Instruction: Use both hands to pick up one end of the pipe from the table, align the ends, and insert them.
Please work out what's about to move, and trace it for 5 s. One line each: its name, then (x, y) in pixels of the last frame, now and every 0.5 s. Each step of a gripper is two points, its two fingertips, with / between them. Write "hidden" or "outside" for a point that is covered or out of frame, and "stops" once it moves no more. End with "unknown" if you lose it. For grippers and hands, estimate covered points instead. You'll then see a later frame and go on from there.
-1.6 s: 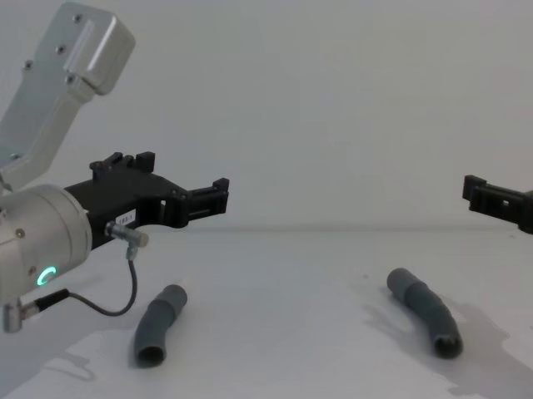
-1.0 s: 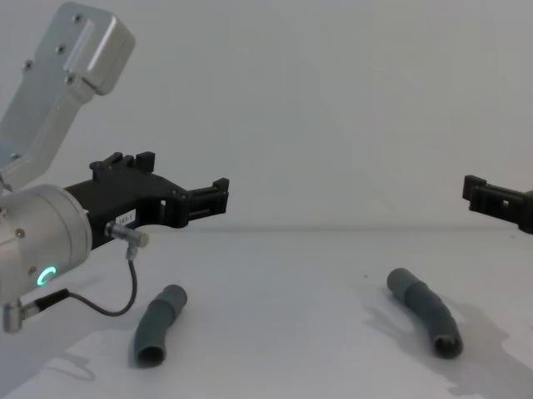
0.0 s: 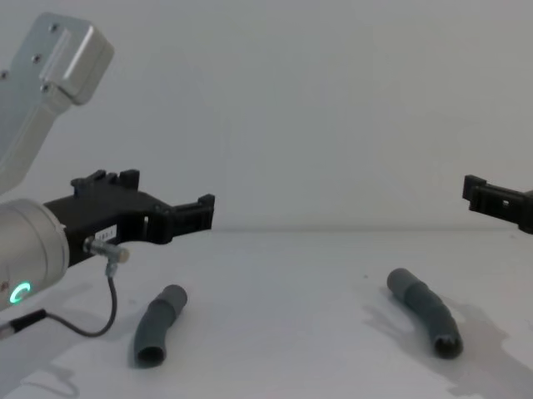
gray corrugated pipe with white connector: (162, 318) (162, 318) (162, 318) (162, 318) (162, 318) (162, 318) (162, 319) (165, 319) (170, 319) (167, 309) (178, 268)
robot's left gripper: (138, 175)/(209, 201) (121, 204)/(198, 226) (120, 234)/(203, 250) (124, 257)/(207, 269) (130, 282)/(211, 292) (132, 291)/(211, 298) (136, 299)/(214, 304) (154, 303)/(205, 305) (159, 304)/(187, 305) (154, 296)/(181, 298) (170, 253)/(196, 256)

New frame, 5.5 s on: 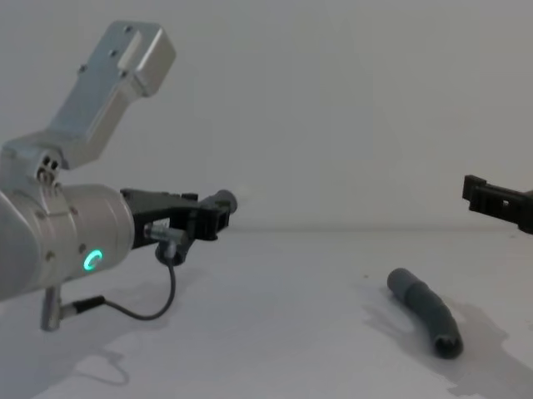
gray corrugated pipe with white connector: (198, 219) (214, 198) (216, 192) (213, 192) (209, 194) (209, 198) stops
robot's left gripper: (195, 202)/(220, 208) (218, 176)/(239, 185) (230, 168)/(247, 179) (231, 168)/(243, 182) (221, 173)/(228, 189) (221, 177)/(227, 193) stops
robot's right gripper: (467, 183)/outside (467, 183)/outside (467, 183)/outside (467, 183)/outside (467, 183)/outside (467, 183)/outside (446, 169)/(521, 154) (417, 183)/(493, 171) (407, 218)/(484, 205) (391, 255)/(465, 237) (395, 280)/(466, 260)

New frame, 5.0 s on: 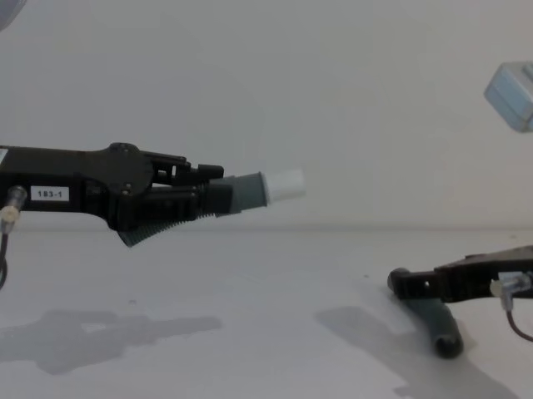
gray corrugated pipe with open socket: (428, 309) (428, 309) (428, 309) (428, 309) (429, 309) (431, 305) (433, 287) (423, 243) (412, 205) (407, 186) (422, 187)
robot's right gripper: (395, 280)/(466, 260) (392, 291)/(460, 271) (389, 297)/(455, 279) (391, 302)/(456, 285) (393, 307)/(449, 291) (411, 302)/(436, 296) (414, 282)/(429, 278) (401, 236)/(414, 229) (387, 200)/(399, 189) (385, 186)/(392, 170) (402, 194)/(404, 173)

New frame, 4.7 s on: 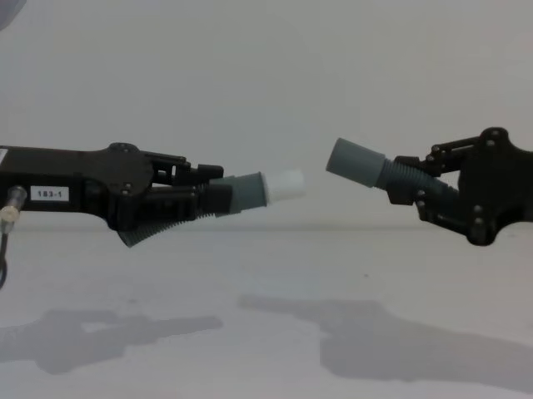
gray corrugated pipe with open socket: (406, 180) (432, 192) (444, 193) (440, 192) (424, 193) (406, 195) (391, 193) (387, 191) (385, 190) (383, 189) (379, 187)
robot's right gripper: (389, 186)/(395, 168) (417, 200)/(416, 177) (437, 206)/(435, 181) (424, 197)/(422, 173) (410, 203)/(408, 180) (389, 203)/(388, 180) (376, 202)/(375, 179) (371, 201)/(370, 178) (369, 198)/(368, 175) (368, 196)/(367, 173) (362, 196)/(361, 173)

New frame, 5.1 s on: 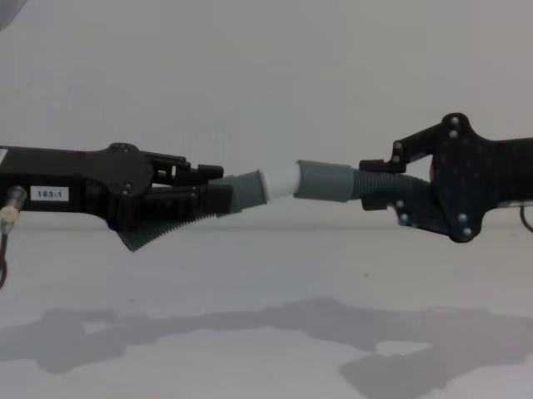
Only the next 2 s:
gray corrugated pipe with open socket: (377, 186) (373, 181) (376, 176) (375, 173) (367, 162)
robot's right gripper: (361, 196)/(360, 173) (356, 192)/(355, 168) (359, 185)/(358, 161) (359, 182)/(357, 158) (351, 171)/(350, 147)

